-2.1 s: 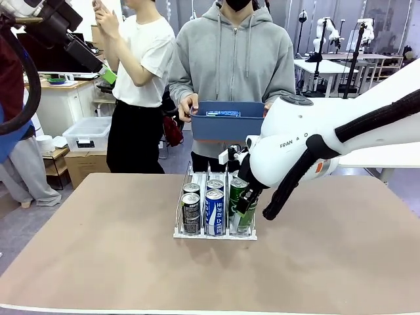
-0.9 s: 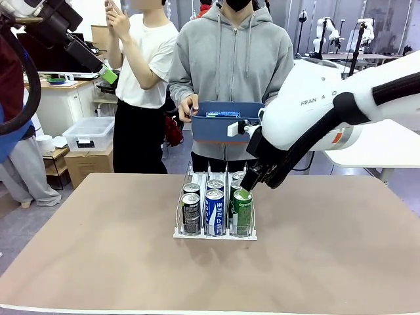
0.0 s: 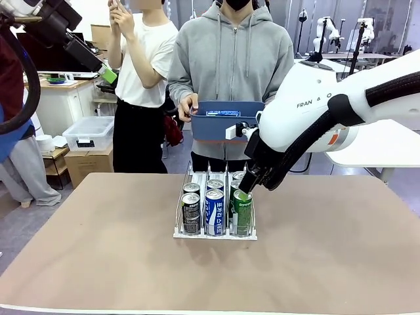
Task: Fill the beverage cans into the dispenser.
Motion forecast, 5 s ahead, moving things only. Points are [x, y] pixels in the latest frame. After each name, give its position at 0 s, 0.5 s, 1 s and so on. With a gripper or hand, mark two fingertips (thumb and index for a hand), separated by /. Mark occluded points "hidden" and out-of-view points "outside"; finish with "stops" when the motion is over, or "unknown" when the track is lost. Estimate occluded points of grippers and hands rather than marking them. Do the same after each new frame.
blue Pocari Sweat can: [223, 116] [222, 116] [223, 116] [223, 117] [223, 117] [223, 117] [223, 116] [223, 116] [223, 116] [223, 116] [211, 113]
hand on the left: [196, 108]/[188, 114] [196, 108]/[188, 114] [196, 108]/[188, 114] [196, 108]/[188, 114] [196, 108]/[188, 114] [196, 108]/[188, 114] [196, 108]/[188, 113] [196, 108]/[188, 113] [196, 107]/[189, 113] [206, 105]/[200, 113] [211, 100]/[205, 110]
robot's right gripper: [257, 184]/[241, 198] [257, 183]/[241, 198] [257, 183]/[241, 198] [257, 176]/[241, 189] [285, 147]/[271, 154] [301, 120]/[286, 125] [302, 120]/[286, 124] [319, 92]/[303, 98] [324, 72]/[308, 78] stops

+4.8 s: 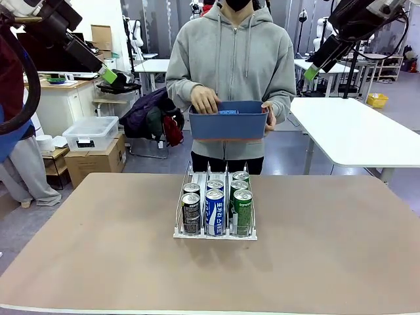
blue Pocari Sweat can: [221, 116] [196, 109] [170, 101] [145, 94] [145, 94] [146, 94] [147, 94] [145, 94] [142, 94] stops
blue plastic bin: [228, 120] [229, 118] [229, 115] [230, 113] [235, 113] [235, 115] [232, 117] [231, 117] stops
hand on the left: [220, 102]/[216, 112] [198, 96]/[189, 108] [176, 91]/[161, 103] [154, 86]/[134, 99] [154, 87]/[134, 100] [155, 87]/[136, 101] [155, 87]/[137, 101] [153, 88]/[135, 102] [151, 88]/[134, 103] stops
robot's left gripper: [114, 80]/[106, 70] [114, 80]/[106, 70] [114, 80]/[106, 70] [114, 80]/[106, 70] [114, 80]/[106, 70] [114, 80]/[106, 70] [114, 80]/[106, 70] [114, 80]/[106, 70] [114, 77]/[101, 64] [122, 88]/[107, 76] [130, 86]/[113, 76]

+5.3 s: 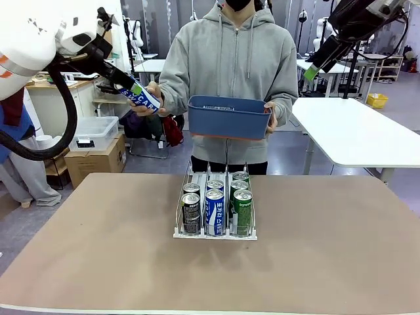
black Pepsi can: [219, 112] [219, 112] [219, 112] [219, 112] [219, 112] [220, 112] [220, 112] [216, 112] [207, 113] [215, 112] [220, 111]
blue plastic bin: [229, 117] [229, 117] [229, 118] [230, 118] [230, 118] [230, 117] [231, 117] [227, 117] [217, 117] [225, 116] [230, 116]
hand on the left: [147, 88]/[131, 103] [147, 88]/[130, 102] [146, 88]/[129, 103] [145, 89]/[129, 103] [144, 88]/[128, 103] [144, 88]/[128, 103] [149, 91]/[132, 109] [162, 99]/[148, 120] [176, 108]/[175, 125] [186, 103]/[183, 122] [193, 100]/[189, 121]
hand on the right: [265, 106]/[268, 129] [265, 106]/[268, 129] [265, 106]/[269, 129] [266, 106]/[269, 129] [266, 106]/[269, 129] [266, 105]/[270, 129] [267, 104]/[271, 128] [263, 103]/[267, 126] [253, 102]/[257, 125] [261, 101]/[265, 124] [266, 101]/[270, 123]
robot's left gripper: [138, 91]/[121, 81] [141, 93]/[124, 82] [139, 92]/[133, 88] [134, 91]/[134, 91] [137, 93]/[127, 86] [138, 93]/[128, 86] [138, 94]/[128, 86] [138, 94]/[128, 87] [138, 94]/[128, 87] [138, 94]/[128, 87] [145, 96]/[132, 89]

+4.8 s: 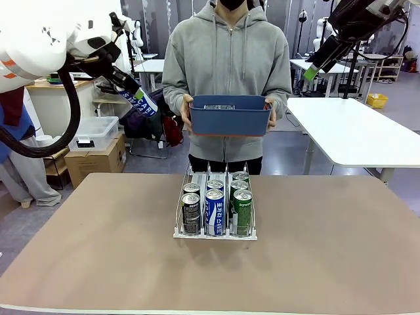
blue Pocari Sweat can: [138, 98] [149, 106] [168, 133] [169, 135] [184, 160] [202, 190] [209, 204] [209, 208] [210, 215] [207, 211] [206, 208]
hand on the left: [192, 100]/[188, 121] [194, 100]/[190, 120] [196, 98]/[192, 121] [198, 100]/[196, 122] stops
robot's left gripper: [141, 96]/[129, 89] [153, 98]/[139, 91] [175, 127]/[161, 120] [176, 130]/[162, 122] [189, 155]/[172, 149] [216, 190]/[198, 180] [216, 203]/[200, 192] [217, 205]/[201, 194] [218, 219]/[205, 205] [211, 212]/[199, 198] [214, 211]/[202, 198]

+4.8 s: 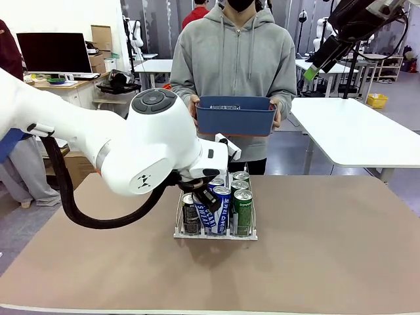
blue Pocari Sweat can: [205, 207] [208, 210] [210, 208] [212, 206] [216, 211] stops
blue Pocari Sweat can: [220, 209] [221, 209] [221, 205] stops
robot's left gripper: [212, 209]/[200, 196] [215, 212]/[203, 199] [221, 208]/[209, 196] [221, 205]/[209, 194] [222, 211]/[211, 200] [226, 214]/[209, 198] [228, 201]/[208, 183] [228, 203]/[207, 185] [229, 204]/[209, 186] [204, 168]/[186, 152] [164, 130]/[151, 119]

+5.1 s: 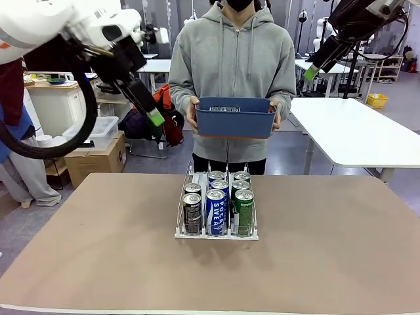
black Pepsi can: [224, 113] [224, 112] [224, 112] [225, 112] hidden [217, 99] [199, 68] [152, 87] [154, 91] [154, 96] [156, 97]
hand on the left: [198, 102]/[196, 124] [198, 102]/[196, 124] [198, 100]/[196, 123] [199, 99]/[196, 122] [220, 105]/[213, 112] [223, 93]/[220, 100] [202, 65]/[203, 71] [157, 83]/[138, 93] [162, 87]/[141, 98] [164, 93]/[143, 105] [166, 94]/[142, 105]
robot's left gripper: [159, 122]/[147, 112] [135, 93]/[123, 83] [134, 82]/[122, 72] stops

